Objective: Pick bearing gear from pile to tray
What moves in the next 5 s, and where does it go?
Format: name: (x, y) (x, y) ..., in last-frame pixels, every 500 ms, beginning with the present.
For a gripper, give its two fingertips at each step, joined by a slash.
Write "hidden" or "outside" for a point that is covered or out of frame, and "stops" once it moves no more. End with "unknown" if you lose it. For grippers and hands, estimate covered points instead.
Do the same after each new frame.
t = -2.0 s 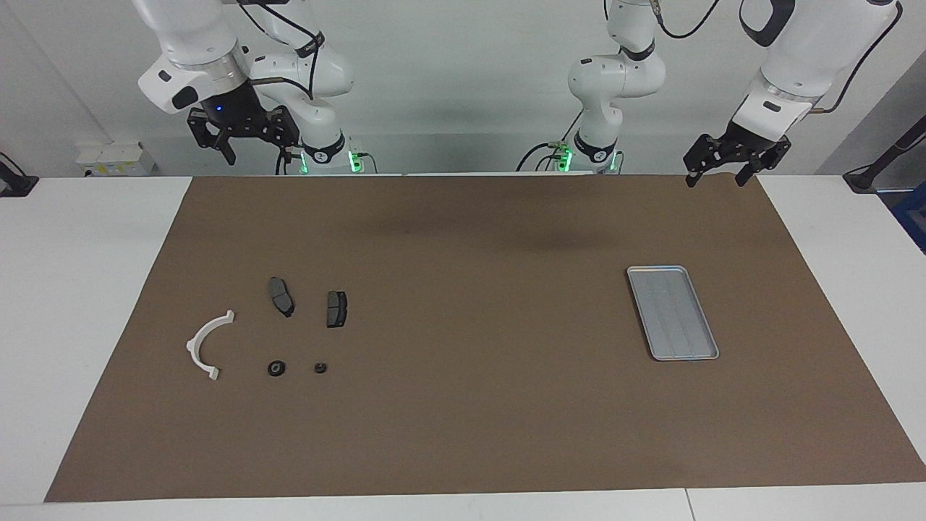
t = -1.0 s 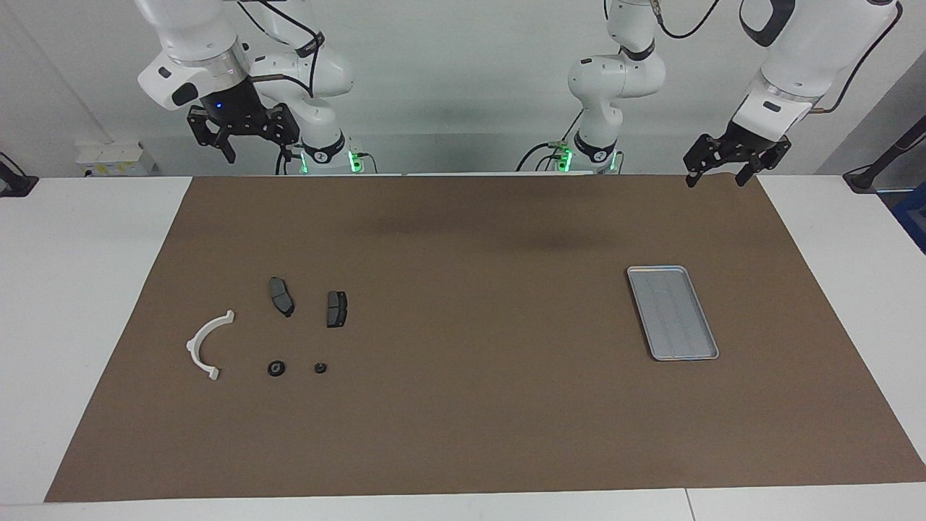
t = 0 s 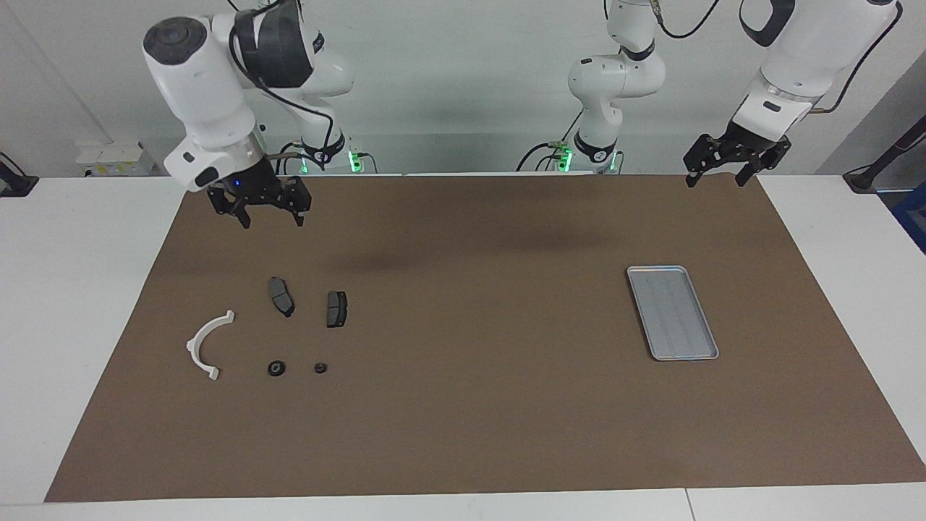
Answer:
robot's left gripper: (694, 183)/(739, 181) (694, 188)/(740, 186) (687, 215)/(731, 213) (684, 225)/(729, 223) (681, 228)/(727, 226) (682, 229)/(726, 226) stops
robot's right gripper: (250, 225)/(299, 224) (274, 303)/(316, 309) (286, 333)/(324, 345) (294, 353)/(332, 365) (297, 363)/(330, 374) (306, 366)/(328, 375) (316, 370)/(326, 374) (309, 356)/(319, 359) (372, 290)/(383, 294) (473, 262)/(481, 268) (502, 286)/(510, 292)

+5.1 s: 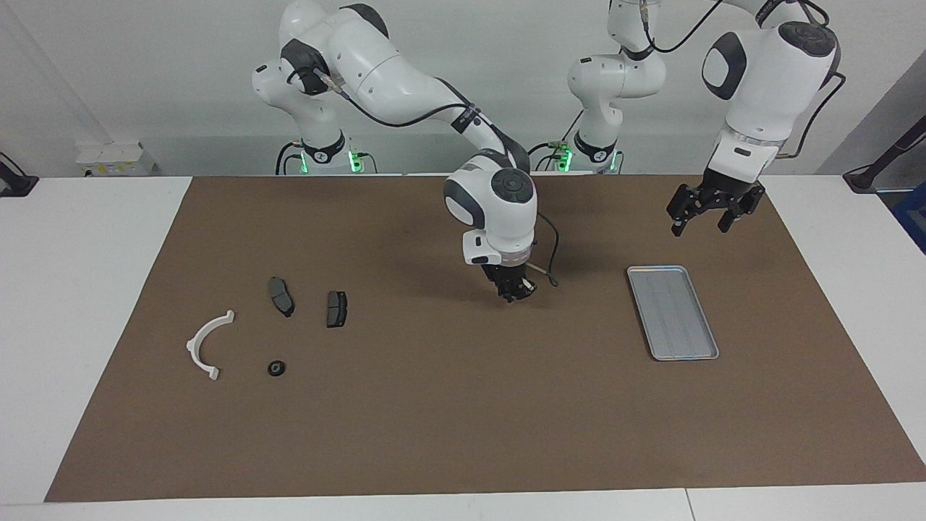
robot's left gripper: (680, 233)/(722, 229) (668, 245)/(710, 241) (663, 248)/(704, 243) (565, 273)/(603, 261) (492, 312)/(526, 297) (491, 309)/(522, 294) (494, 297)/(525, 283) (491, 300)/(518, 291) (490, 302)/(518, 293) (493, 301)/(514, 294) (501, 302)/(509, 299)
robot's right gripper: (502, 295)/(510, 301) (500, 299)/(507, 304) (459, 290)/(487, 312) (332, 299)/(372, 318) (252, 332)/(290, 348) (251, 344)/(286, 361) (256, 352)/(291, 368) (258, 355)/(290, 369) (267, 363)/(282, 369) (267, 362)/(282, 369) (259, 352)/(273, 357)

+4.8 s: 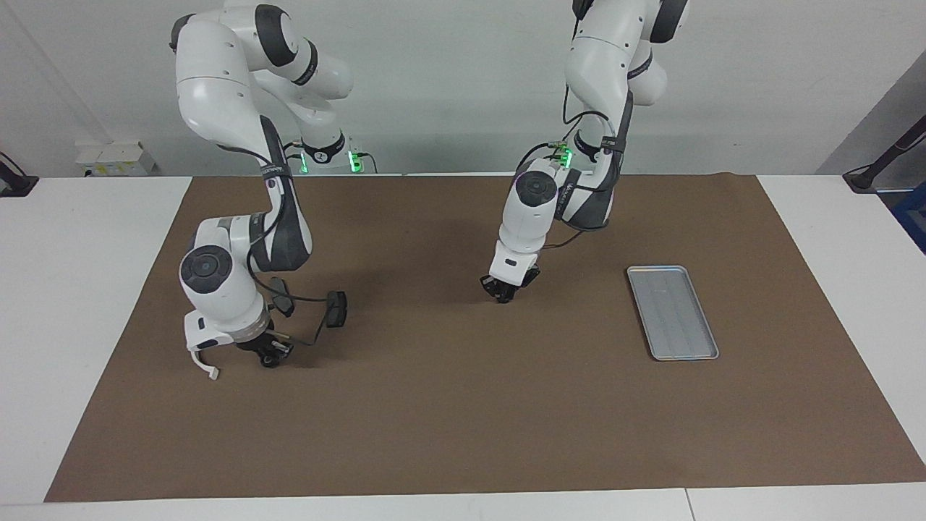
small black bearing gear: (503, 298) (571, 293) (688, 278) (684, 285) (673, 287) (670, 287) (664, 290) stops
large black bearing gear: (269, 360) (270, 338) (311, 304) (417, 289) (473, 300) (483, 313) stops
robot's left gripper: (499, 301)/(507, 298) (552, 300)/(562, 298) (700, 274)/(710, 274) (677, 284)/(687, 284) (669, 287)/(679, 287) (665, 289)/(675, 289) (661, 291)/(670, 291) (654, 291)/(671, 292) (579, 281)/(614, 274) (479, 298)/(513, 286) (471, 318)/(504, 307)
robot's right gripper: (263, 354)/(277, 360) (250, 333)/(266, 338) (302, 298)/(319, 304) (423, 280)/(437, 287) (471, 299)/(483, 307) (479, 311)/(490, 318) (464, 306)/(490, 325) (383, 313)/(420, 333) (268, 320)/(316, 327) (244, 321)/(293, 326) (240, 317)/(291, 320)

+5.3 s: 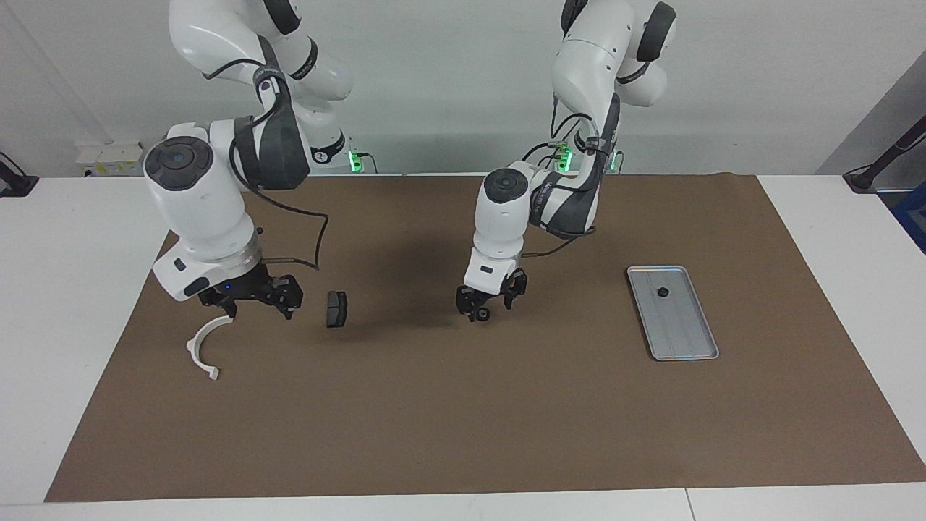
large black bearing gear: (482, 314) (482, 314) (482, 314) (482, 314) (482, 314) (482, 314) (482, 314) (482, 314) (498, 316) (529, 320) (631, 313)
robot's left gripper: (474, 318)/(506, 307) (474, 316)/(506, 304) (470, 317)/(502, 306) (459, 311)/(491, 301) (462, 313)/(495, 304) (473, 320)/(505, 310) (469, 317)/(498, 309) (470, 316)/(492, 310) (478, 318)/(491, 314) (533, 324)/(548, 320) (669, 309)/(685, 308)
robot's right gripper: (228, 299)/(280, 301) (211, 251)/(264, 252) (223, 204)/(277, 204) (232, 201)/(283, 199) (229, 193)/(281, 191) stops

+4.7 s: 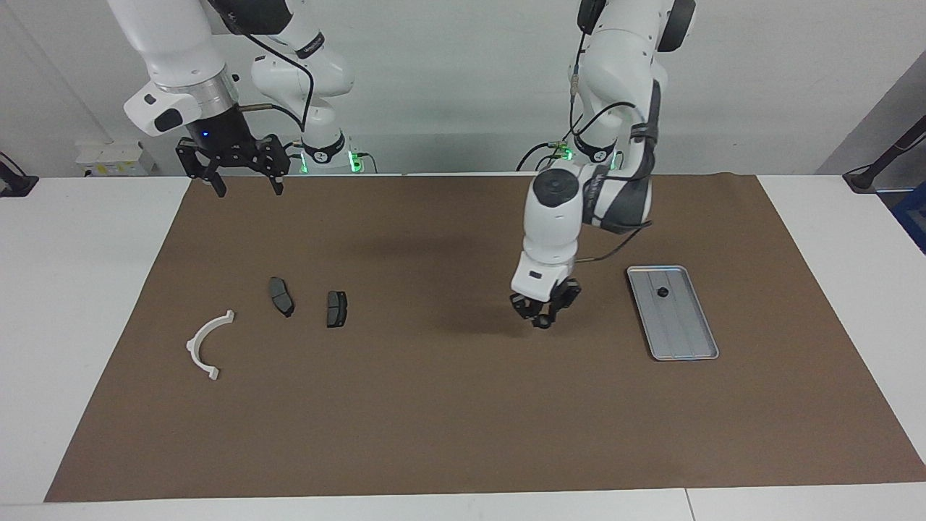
large black bearing gear: (541, 321) (674, 309) (672, 316) stops
robot's left gripper: (601, 312)/(617, 308) (665, 318)/(680, 318) (667, 317)/(682, 316) (673, 318)/(688, 318) (667, 321)/(681, 321) (661, 321)/(693, 320) (747, 279)/(795, 273) (772, 200)/(820, 191) (707, 180)/(756, 174) (694, 176)/(743, 172) (693, 176)/(742, 172)

